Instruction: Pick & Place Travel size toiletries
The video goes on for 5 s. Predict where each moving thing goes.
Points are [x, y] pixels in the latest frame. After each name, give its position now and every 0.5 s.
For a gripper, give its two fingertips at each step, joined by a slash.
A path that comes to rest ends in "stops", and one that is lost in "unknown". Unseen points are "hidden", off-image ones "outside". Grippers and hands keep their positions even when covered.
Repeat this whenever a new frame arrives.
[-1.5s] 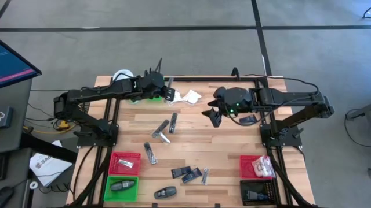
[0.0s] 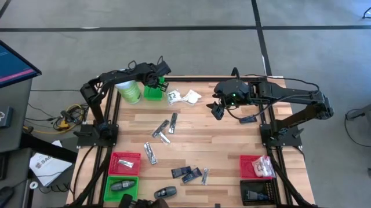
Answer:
robot's left gripper: [153, 83]/[153, 83] [152, 83]/[152, 83] [153, 82]/[153, 82] [155, 87]/[155, 87] [153, 87]/[156, 89] [154, 79]/[157, 81] [169, 97]/[170, 99] [171, 118]/[172, 120] [159, 131]/[160, 133] [149, 134]/[150, 136] [147, 139]/[148, 141]
robot's right gripper: [207, 105]/[212, 97] [207, 106]/[212, 98] [207, 106]/[212, 98] [207, 106]/[213, 98] [208, 105]/[213, 97] [209, 102]/[214, 93] [207, 104]/[212, 95] [198, 116]/[204, 109] [184, 129]/[189, 122] [165, 139]/[169, 130] [160, 143]/[163, 134]

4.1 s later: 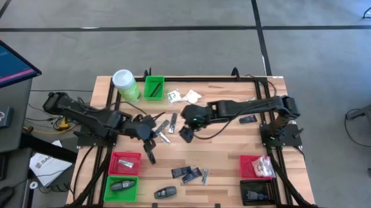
small silver packet: [165, 138] [165, 138] hidden hidden hidden hidden hidden hidden [163, 134] [161, 124] [159, 114]
robot's left gripper: [156, 134]/[157, 135] [148, 136]/[149, 137] [147, 140]/[148, 142] [147, 142]/[147, 142] [148, 143]/[148, 143] [148, 143]/[148, 143] [149, 142]/[149, 142] [150, 138]/[150, 139] [150, 136]/[151, 136] [149, 130]/[149, 130] [151, 123]/[151, 123]
robot's right gripper: [179, 132]/[184, 125] [162, 142]/[166, 134] [158, 144]/[162, 135] [159, 140]/[164, 132] [159, 140]/[164, 133] [161, 140]/[165, 134] [165, 139]/[166, 138] [166, 142]/[167, 141] [163, 137]/[164, 136] [163, 116]/[164, 115] [159, 107]/[160, 106]

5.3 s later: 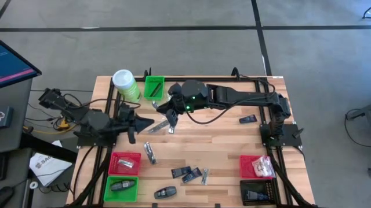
small silver packet: [158, 109] [158, 108] [157, 106] [157, 105] [157, 105] [158, 105] [158, 105] [156, 114] [150, 129] [133, 151] [122, 164]
robot's left gripper: [155, 120]/[155, 120] [153, 114]/[153, 115] [151, 101]/[150, 106] [154, 94]/[152, 102] [159, 94]/[157, 101] [159, 96]/[157, 100] [158, 98]/[158, 100] [155, 101]/[155, 102] [157, 125]/[157, 126] [138, 148]/[138, 150] [129, 159]/[130, 161]
robot's right gripper: [158, 109]/[159, 108] [157, 106]/[157, 105] [156, 104]/[156, 103] [156, 104]/[157, 103] [156, 102]/[157, 101] [157, 104]/[158, 103] [157, 104]/[158, 102] [166, 103]/[170, 97] [174, 92]/[179, 85] [171, 97]/[176, 90] [167, 104]/[172, 96]

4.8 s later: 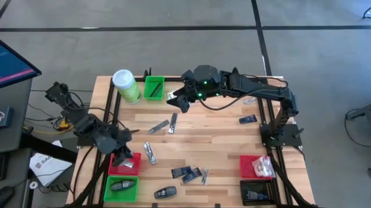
robot's left gripper: [132, 155]/[132, 157] [127, 160]/[127, 161] [127, 157]/[127, 159] [128, 159]/[128, 161] [131, 161]/[131, 163] [130, 161]/[129, 165] [129, 164]/[129, 170] [131, 156]/[131, 161] [148, 141]/[149, 144] [161, 132]/[162, 132] [180, 132]/[180, 132]
robot's right gripper: [168, 102]/[173, 95] [167, 109]/[171, 99] [166, 111]/[170, 102] [164, 109]/[168, 100] [164, 110]/[168, 100] [164, 109]/[168, 100] [164, 109]/[168, 100] [165, 108]/[169, 99] [169, 110]/[174, 101] [170, 124]/[173, 113] [182, 136]/[182, 123]

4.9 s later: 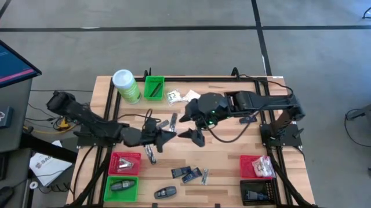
robot's left gripper: [177, 133]/[177, 133] [189, 130]/[189, 130] [193, 130]/[193, 130] [182, 126]/[182, 126] [179, 127]/[179, 127] [175, 130]/[175, 130] [165, 133]/[165, 133] [165, 134]/[165, 134] [155, 131]/[156, 131] [151, 131]/[151, 131] [152, 132]/[152, 132]
robot's right gripper: [179, 135]/[180, 122] [191, 136]/[191, 122] [207, 131]/[208, 123] [214, 123]/[215, 117] [214, 121]/[215, 116] [214, 116]/[215, 112] [208, 116]/[209, 113] [204, 115]/[204, 114] [204, 114]/[204, 114] stops

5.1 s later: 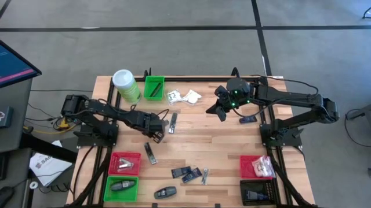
long dark item in clear wrapper: [159, 127] [160, 127] [164, 127] [167, 131] [169, 138] [170, 144] stops
long dark item in clear wrapper: [173, 123] [174, 123] [177, 123] [180, 124] stops
robot's left gripper: [152, 131]/[152, 131] [153, 126]/[153, 126] [157, 128]/[157, 128] [160, 134]/[160, 134] [165, 143]/[165, 143] [164, 140]/[164, 140] [163, 148]/[163, 148] [160, 147]/[160, 147] [164, 151]/[164, 151] [164, 151]/[164, 151] [159, 152]/[159, 152]
robot's right gripper: [206, 112]/[206, 112] [206, 112]/[206, 112] [207, 114]/[207, 114] [207, 112]/[207, 112] [205, 110]/[205, 110] [203, 112]/[203, 112] [194, 119]/[194, 119] [184, 139]/[184, 138] [185, 143]/[185, 139] [185, 145]/[185, 140] [180, 147]/[180, 138]

